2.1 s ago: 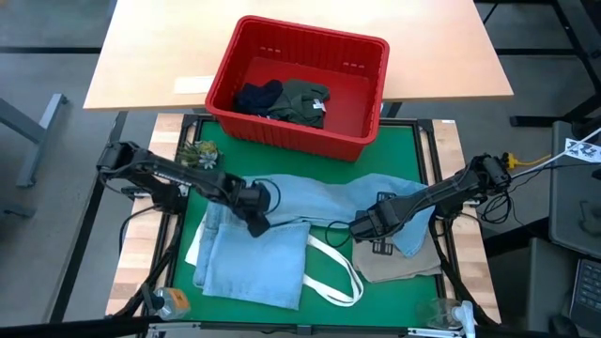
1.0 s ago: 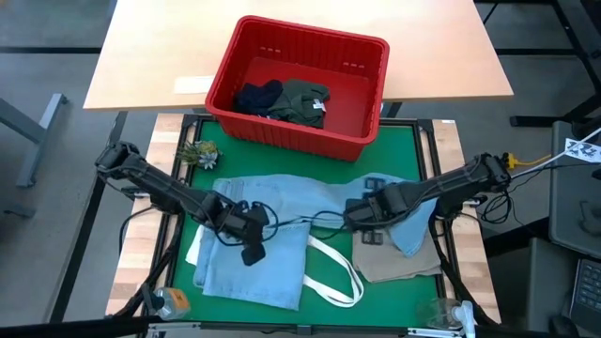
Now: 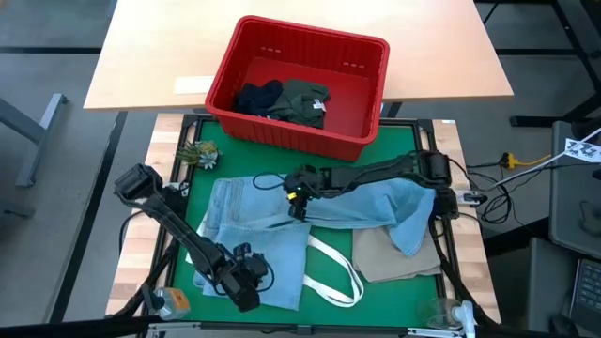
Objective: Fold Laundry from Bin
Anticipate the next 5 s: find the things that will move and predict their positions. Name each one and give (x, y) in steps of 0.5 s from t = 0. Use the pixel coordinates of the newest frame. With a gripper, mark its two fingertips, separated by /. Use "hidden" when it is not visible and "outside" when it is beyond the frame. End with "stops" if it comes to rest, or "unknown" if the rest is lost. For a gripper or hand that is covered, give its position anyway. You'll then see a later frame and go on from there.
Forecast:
light blue jeans: (297, 228) (294, 232) (292, 237) stops
white tote bag: (265, 257) (263, 265) (262, 273) stops
robot's left gripper: (261, 278)/(262, 281) (258, 296)/(258, 300) (254, 302)/(255, 305) (258, 299)/(258, 303) (276, 270)/(276, 273) (273, 223)/(274, 226) (270, 194)/(271, 197) (258, 195)/(260, 197) (251, 193)/(252, 195) (253, 191)/(254, 193) (254, 195)/(255, 198)
robot's right gripper: (288, 198)/(290, 190) (292, 195)/(294, 187) (288, 190)/(291, 182) (290, 193)/(291, 184) (315, 231)/(313, 221) (311, 235)/(311, 225) (308, 236)/(309, 227) (320, 255)/(320, 246) (321, 256)/(321, 246) (338, 241)/(338, 231) (378, 211)/(381, 200)

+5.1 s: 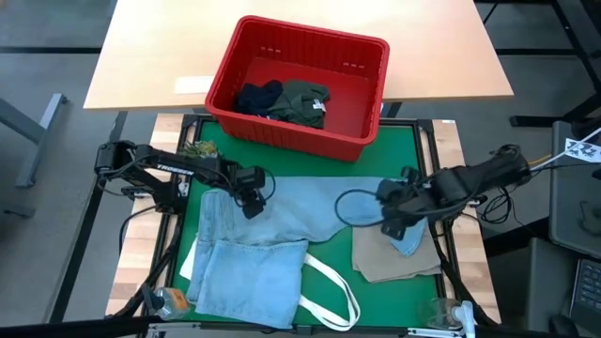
light blue jeans: (287, 237) (287, 237) (287, 237) (287, 237) (287, 237) (287, 237) (287, 237) (286, 235) (280, 235) (274, 237) (270, 237)
robot's left gripper: (254, 196)/(256, 199) (255, 199)/(256, 202) (260, 198)/(261, 201) (260, 198)/(261, 201) (260, 198)/(261, 201) (260, 198)/(261, 201) (260, 198)/(262, 201) (267, 197)/(268, 200) (272, 196)/(273, 198) (284, 200)/(285, 202) (301, 206)/(302, 212)
robot's right gripper: (381, 208)/(385, 198) (414, 197)/(420, 190) (421, 190)/(427, 185) (423, 190)/(428, 184) (424, 188)/(429, 182) (424, 197)/(429, 191) (423, 207)/(427, 201) (409, 196)/(409, 195) (383, 177)/(384, 177) (355, 174)/(355, 174) (346, 166)/(347, 166)

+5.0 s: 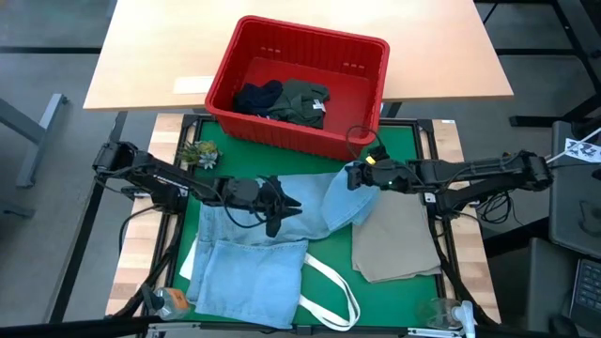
robot's left gripper: (301, 206)/(302, 212) (310, 209)/(312, 218) (329, 220)/(331, 231) (328, 219)/(331, 229) (327, 210)/(329, 215) (331, 224)/(332, 224) (335, 219)/(335, 219) (336, 198)/(336, 198) (338, 192)/(338, 192) stops
robot's right gripper: (346, 166)/(347, 166) (336, 167)/(337, 167) (335, 166)/(336, 166) (336, 166)/(336, 166) (335, 167)/(336, 167) (333, 173)/(333, 173) (329, 175)/(334, 172) (348, 164)/(353, 157) (378, 165)/(385, 158) (382, 183)/(389, 177) (367, 214)/(374, 207)

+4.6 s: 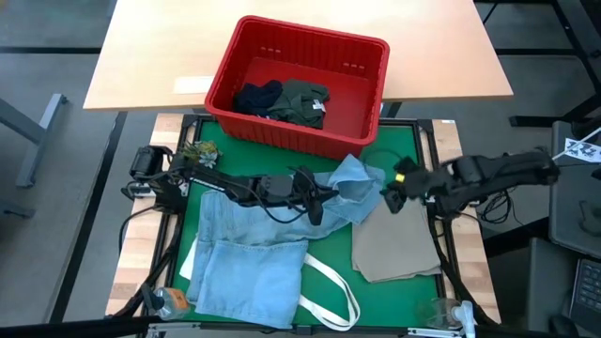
robot's left gripper: (338, 192)/(338, 192) (338, 191)/(338, 191) (338, 191)/(338, 191) (338, 191)/(338, 191) (338, 191)/(338, 191) (338, 191)/(338, 191) (338, 191)/(338, 191) (338, 193)/(339, 193) (324, 216)/(324, 216) (305, 225)/(305, 226) (301, 227)/(304, 233)
robot's right gripper: (380, 191)/(386, 185) (365, 219)/(373, 212) (356, 225)/(364, 218) (349, 225)/(357, 218) (349, 224)/(356, 216) (350, 226)/(357, 219) (354, 221)/(361, 215) (379, 205)/(380, 205) (386, 207)/(386, 206) (388, 208)/(388, 208) (395, 215)/(395, 214)

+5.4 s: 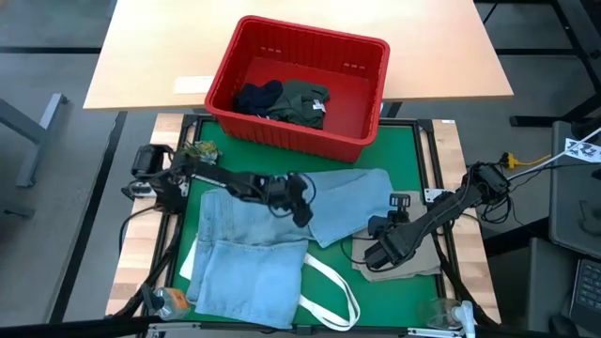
robot's left gripper: (306, 203)/(309, 208) (307, 193)/(311, 197) (306, 194)/(310, 198) (308, 198)/(309, 199) (311, 191)/(311, 191) (297, 173)/(297, 173) (297, 173)/(298, 174) (301, 192)/(304, 196) (317, 211)/(318, 217) (328, 223)/(329, 229) (327, 220)/(328, 233)

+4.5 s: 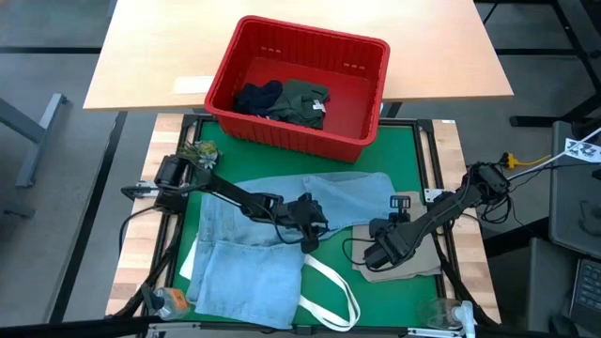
robot's left gripper: (328, 223)/(329, 229) (327, 220)/(328, 233) (325, 222)/(326, 229) (324, 216)/(324, 217) (317, 221)/(317, 222) (315, 224)/(315, 226) (316, 218)/(316, 219) stops
robot's right gripper: (398, 220)/(398, 218) (398, 220)/(398, 218) (398, 220)/(398, 218) (401, 224)/(401, 222) (403, 226)/(402, 224) (407, 234)/(405, 222) (415, 253)/(414, 240) (390, 247)/(391, 234) (387, 230)/(388, 218) (393, 221)/(393, 218) (396, 222)/(396, 219)

